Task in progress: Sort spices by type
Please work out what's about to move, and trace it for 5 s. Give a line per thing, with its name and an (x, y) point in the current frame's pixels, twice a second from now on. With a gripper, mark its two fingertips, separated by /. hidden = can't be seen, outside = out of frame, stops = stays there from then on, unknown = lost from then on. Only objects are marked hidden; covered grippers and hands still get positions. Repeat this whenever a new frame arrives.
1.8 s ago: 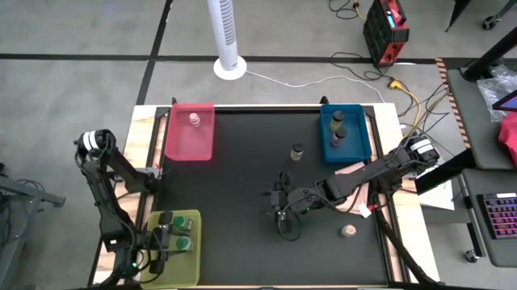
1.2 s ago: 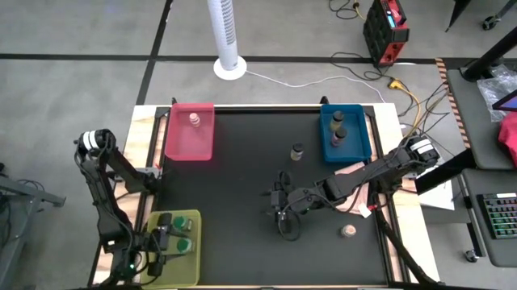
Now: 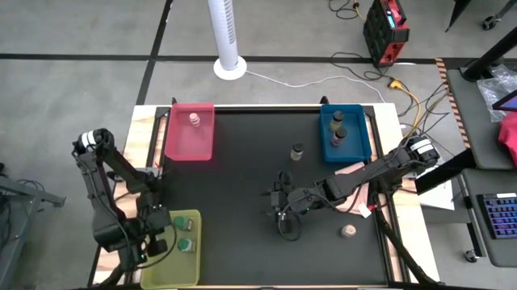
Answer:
left gripper: (174, 222)/(174, 227) (176, 223)/(175, 228) (179, 223)/(179, 228) (179, 222)/(178, 227) (179, 222)/(178, 227) (180, 222)/(179, 226) (180, 222)/(180, 227) (181, 222)/(180, 227) (181, 221)/(180, 226) (179, 219)/(179, 224) (179, 213)/(179, 218)
right gripper: (260, 194)/(263, 213) (260, 194)/(263, 213) (259, 193)/(263, 212) (260, 194)/(263, 213) (260, 194)/(263, 213) (260, 194)/(263, 213) (260, 194)/(263, 213) (260, 194)/(263, 213) (260, 194)/(263, 213) (261, 192)/(264, 211) (268, 184)/(269, 203)

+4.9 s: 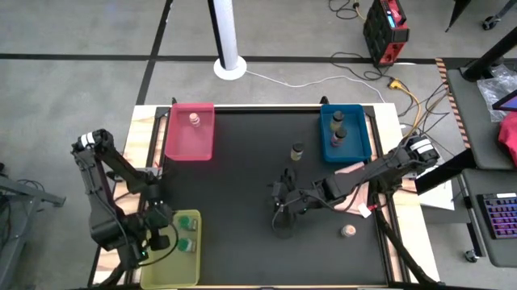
pink-capped spice bottle: (347, 231) (347, 231) (347, 231) hidden hidden hidden hidden (310, 213) (285, 202) (257, 194) (248, 192)
left gripper: (176, 214)/(176, 219) (190, 210)/(190, 214) (201, 220)/(200, 224) (206, 208)/(205, 212) (207, 205)/(206, 209) (207, 204)/(206, 208) (208, 202)/(207, 206) (210, 196)/(212, 217) (229, 191)/(231, 216) (241, 187)/(244, 208) (245, 184)/(247, 204)
right gripper: (267, 185)/(267, 205) (275, 179)/(273, 199) (296, 188)/(290, 208) (328, 208)/(320, 227) (344, 220)/(335, 234) (345, 223)/(338, 236) (340, 221)/(333, 234) (321, 211)/(315, 224) (286, 196)/(282, 209) (256, 187)/(255, 200) (247, 186)/(247, 198)

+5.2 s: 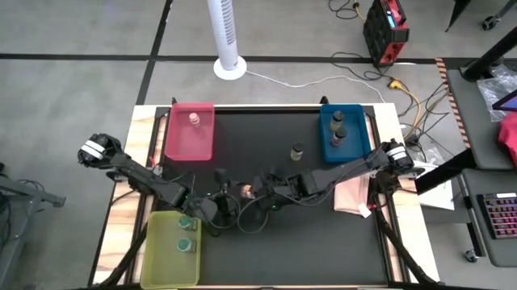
pink-capped spice bottle: (247, 192) (248, 192) (248, 192) (244, 203) (239, 213) (240, 213) (241, 211) (249, 202) (259, 191) (263, 186) (264, 184)
left gripper: (246, 184)/(248, 203) (249, 186)/(249, 200) (249, 188)/(249, 199) (243, 196)/(242, 210) (241, 205)/(238, 220) (241, 201)/(239, 222) (243, 199)/(242, 222) (246, 192)/(247, 213) (249, 182)/(254, 202) (255, 178)/(260, 197) (263, 176)/(267, 194)
right gripper: (246, 185)/(246, 198) (246, 185)/(246, 198) (247, 183)/(246, 200) (262, 193)/(260, 216) (263, 201)/(263, 230) (245, 199)/(247, 226) (240, 203)/(242, 221) (248, 196)/(248, 210) (259, 184)/(256, 197) (263, 180)/(259, 192) (265, 178)/(260, 190)

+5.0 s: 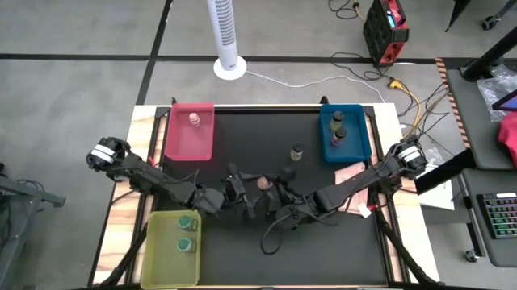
pink-capped spice bottle: (264, 184) (265, 184) (264, 184) (260, 180) (242, 165) (223, 150) hidden hidden hidden hidden hidden
left gripper: (263, 176)/(267, 193) (266, 177)/(269, 191) (266, 177)/(267, 191) (262, 173)/(264, 186) (243, 158)/(245, 171) (224, 143)/(227, 155) (199, 129)/(205, 139) (193, 127)/(200, 138) (192, 129)/(199, 140) stops
right gripper: (265, 178)/(260, 190) (266, 178)/(261, 190) (265, 178)/(260, 191) (267, 175)/(261, 191) (273, 169)/(267, 188) (279, 164)/(273, 184) stops

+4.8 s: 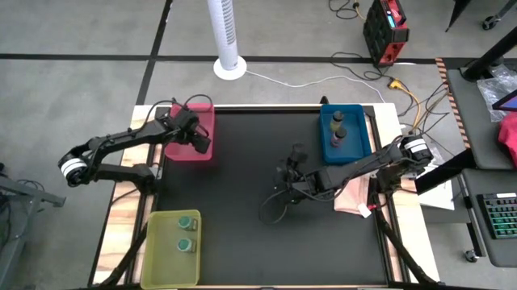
left gripper: (191, 132)/(199, 143) (191, 131)/(200, 143) (190, 130)/(200, 144) (189, 129)/(201, 144) (193, 126)/(204, 144) (205, 148)/(209, 169) (205, 158)/(210, 175) stops
right gripper: (279, 163)/(274, 184) (279, 163)/(274, 184) (279, 163)/(274, 184) (279, 163)/(274, 184) (279, 162)/(274, 182) (278, 154)/(274, 174) (289, 140)/(283, 158) (293, 141)/(284, 157) (298, 144)/(288, 159) (300, 146)/(291, 158) (320, 141)/(311, 151)

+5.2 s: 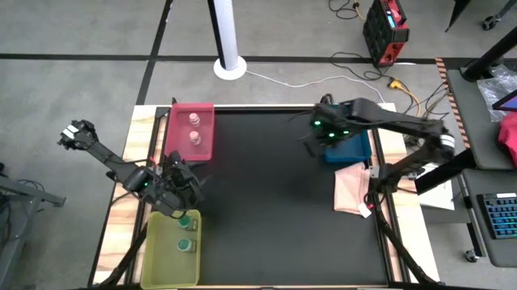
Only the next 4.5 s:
left gripper: (206, 162)/(212, 175) (206, 162)/(212, 175) (206, 162)/(212, 175) (206, 162)/(212, 175) (206, 162)/(212, 175) (206, 162)/(212, 175) (206, 163)/(213, 175) (207, 163)/(213, 176) (208, 164)/(213, 177) (224, 190)/(220, 209)
right gripper: (333, 136)/(325, 147) (347, 137)/(339, 148) (357, 139)/(349, 149) (355, 142)/(346, 152) (352, 144)/(343, 154) (353, 143)/(341, 155) (352, 138)/(340, 152) (350, 132)/(338, 148) (349, 126)/(336, 143) (299, 152)/(304, 168)

